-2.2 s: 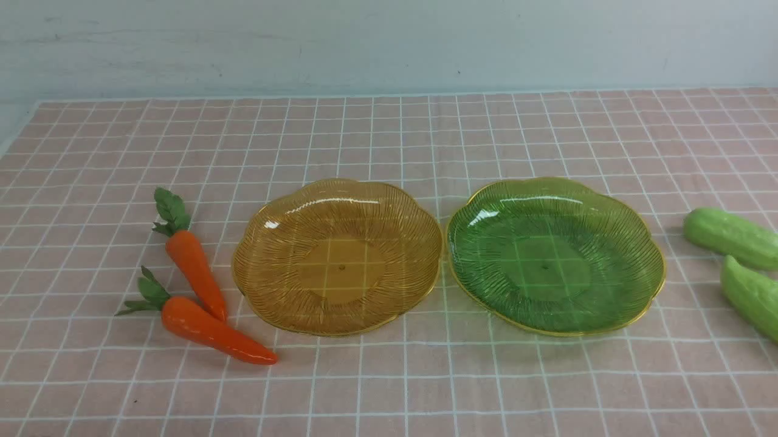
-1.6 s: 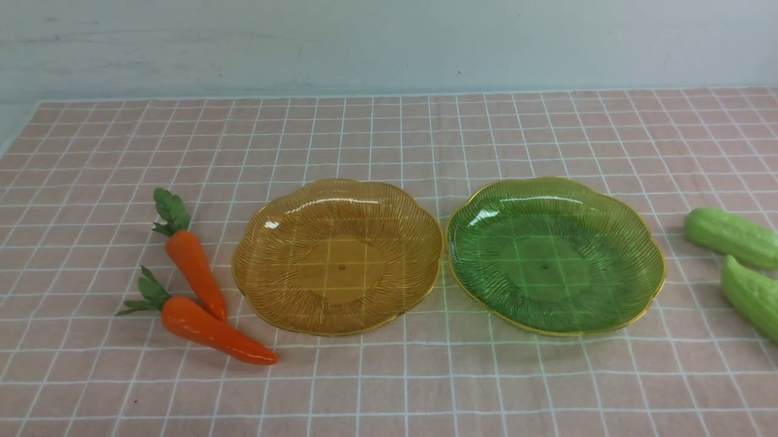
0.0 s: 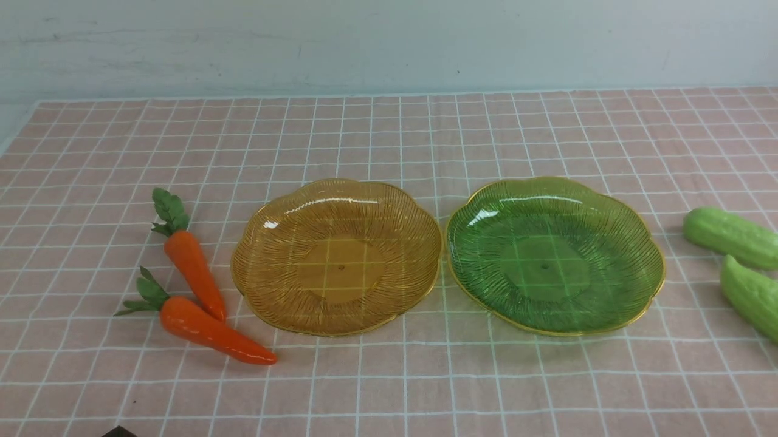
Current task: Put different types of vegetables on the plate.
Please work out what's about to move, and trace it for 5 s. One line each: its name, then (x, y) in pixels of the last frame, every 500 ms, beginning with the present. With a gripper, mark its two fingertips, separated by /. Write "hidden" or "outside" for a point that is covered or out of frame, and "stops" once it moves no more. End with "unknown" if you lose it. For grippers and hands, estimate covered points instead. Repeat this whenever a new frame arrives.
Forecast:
green gourd: (756, 299) (756, 299) (756, 299) (761, 308) (768, 314) (667, 239) (588, 234) (534, 263) stops
green gourd: (734, 238) (734, 238) (734, 238) (734, 238) (734, 238) (734, 238) (734, 238) (734, 238) (744, 240) (728, 218) (649, 223)
right gripper: outside outside outside outside (741, 313)/(777, 300) (636, 233)/(682, 219) (628, 209)/(685, 194) (675, 215)/(736, 199) (708, 234)/(755, 217) (700, 218)/(746, 202) (641, 202)/(699, 194)

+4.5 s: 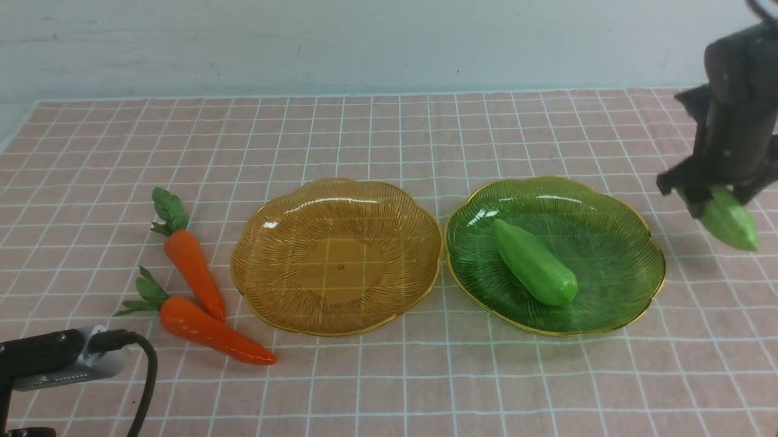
orange carrot: (202, 324) (202, 324) (202, 324) (202, 324) (200, 316) (196, 306) (187, 306) (240, 246) (306, 241) (319, 250) (319, 257)
orange carrot: (190, 256) (190, 256) (190, 256) (190, 256) (190, 255) (191, 254) (191, 254) (191, 254) (191, 254) (222, 245) (261, 233)
green gourd: (726, 215) (644, 224) (577, 231) (569, 234) stops
left gripper: outside outside (120, 354)/(79, 400) (185, 301)/(158, 347) (188, 294)/(165, 332) (187, 286)/(167, 322) (180, 281)/(157, 313) (243, 211)/(213, 227) (305, 196)/(262, 208) (316, 202)/(273, 213) (316, 208)/(276, 218)
right gripper: (698, 215)/(744, 199) (637, 201)/(695, 194) (595, 197)/(662, 195) (630, 231)/(688, 225) (620, 230)/(679, 227) (613, 229)/(671, 227) stops

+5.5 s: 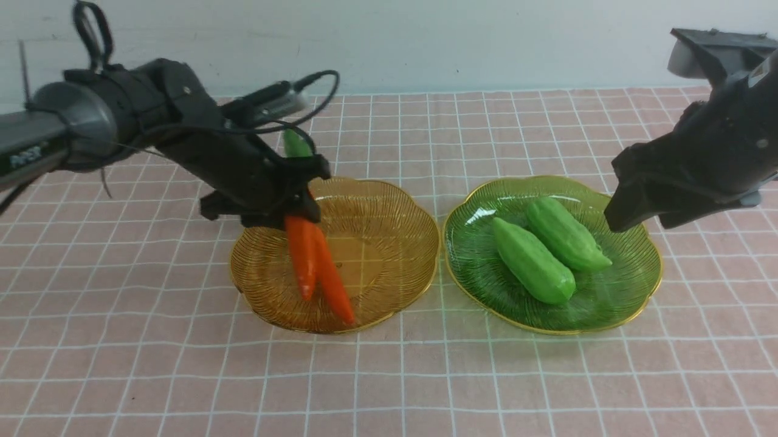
orange carrot: (300, 222) (352, 233) stops
left gripper: (316, 214)/(280, 223) (364, 206)/(321, 222) (355, 192)/(316, 194) (348, 186)/(311, 184) (325, 181)/(288, 179) (226, 169)/(182, 168) (146, 160)/(97, 160) outside outside outside outside

